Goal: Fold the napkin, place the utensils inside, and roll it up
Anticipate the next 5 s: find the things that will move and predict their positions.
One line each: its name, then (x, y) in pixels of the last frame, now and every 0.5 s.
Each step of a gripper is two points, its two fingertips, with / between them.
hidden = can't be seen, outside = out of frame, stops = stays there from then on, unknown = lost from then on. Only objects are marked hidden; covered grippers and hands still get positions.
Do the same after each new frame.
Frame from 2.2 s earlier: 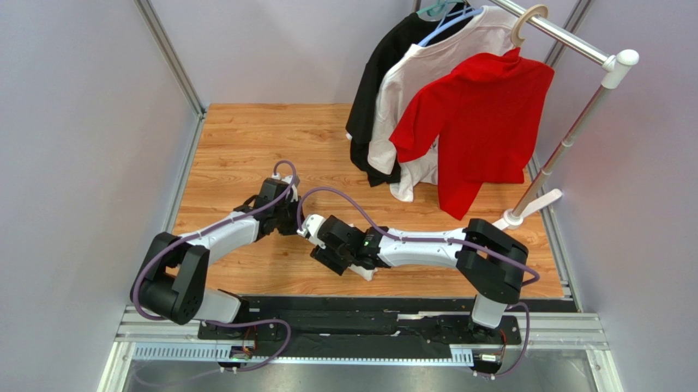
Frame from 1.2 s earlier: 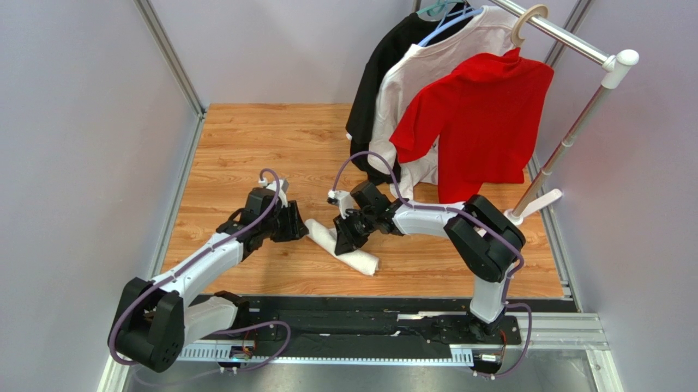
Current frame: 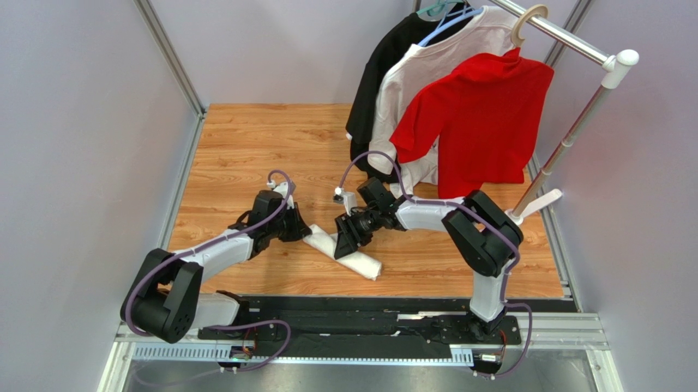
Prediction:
robot's left gripper: (309, 231)/(309, 231) (312, 229)/(312, 229) (313, 230)/(313, 230) (313, 230)/(313, 230) (313, 230)/(313, 230) (308, 227)/(317, 226) (288, 227)/(304, 225) (296, 226)/(310, 224) (306, 225)/(318, 223) (313, 228)/(322, 227) (321, 229)/(321, 229)

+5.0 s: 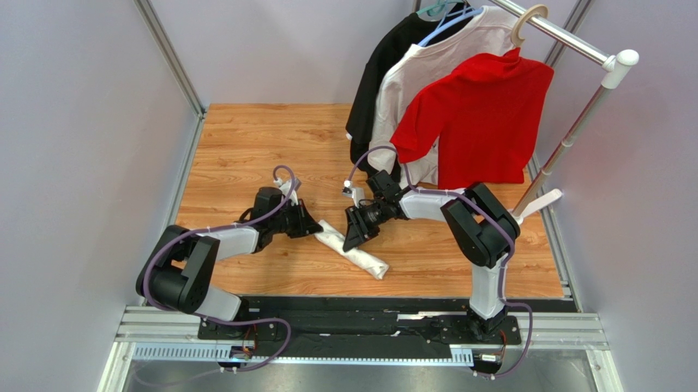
robot's left gripper: (322, 228)/(322, 228) (317, 229)/(317, 229) (318, 229)/(318, 229) (318, 229)/(318, 229) (319, 228)/(319, 228) (310, 223)/(323, 220) (297, 218)/(312, 214) (307, 218)/(319, 215) (318, 220)/(318, 220) stops
robot's right gripper: (344, 248)/(348, 247) (340, 252)/(350, 243) (339, 256)/(348, 243) (334, 258)/(343, 243) (339, 254)/(345, 244) (341, 245)/(343, 243) (340, 243)/(341, 241) (339, 242)/(341, 240) (338, 241)/(340, 240) (339, 240)/(350, 232) (337, 248)/(348, 233)

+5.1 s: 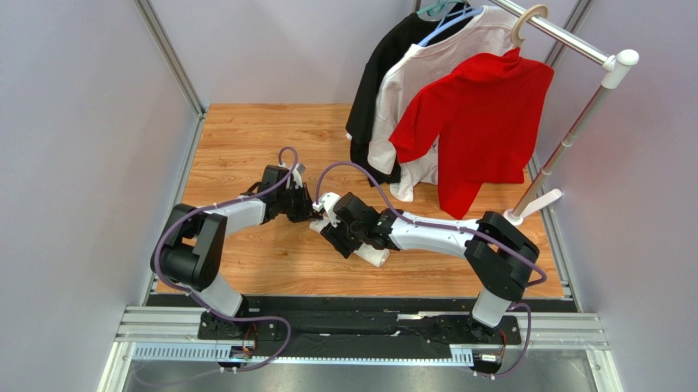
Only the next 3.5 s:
rolled white napkin: (349, 241) (349, 241) (346, 232) (338, 224) (334, 219) stops
robot's left gripper: (321, 217)/(321, 217) (322, 216)/(322, 216) (299, 210)/(318, 204) (282, 204)/(302, 198) (274, 206)/(295, 203) (270, 204)/(291, 201) (259, 197)/(281, 196) (227, 207)/(254, 208)
robot's right gripper: (338, 247)/(349, 233) (345, 244)/(351, 237) (343, 236)/(349, 232) (334, 226)/(340, 223) (326, 222)/(339, 216) (325, 223)/(347, 212) (310, 231)/(334, 209) (417, 197)/(449, 191)

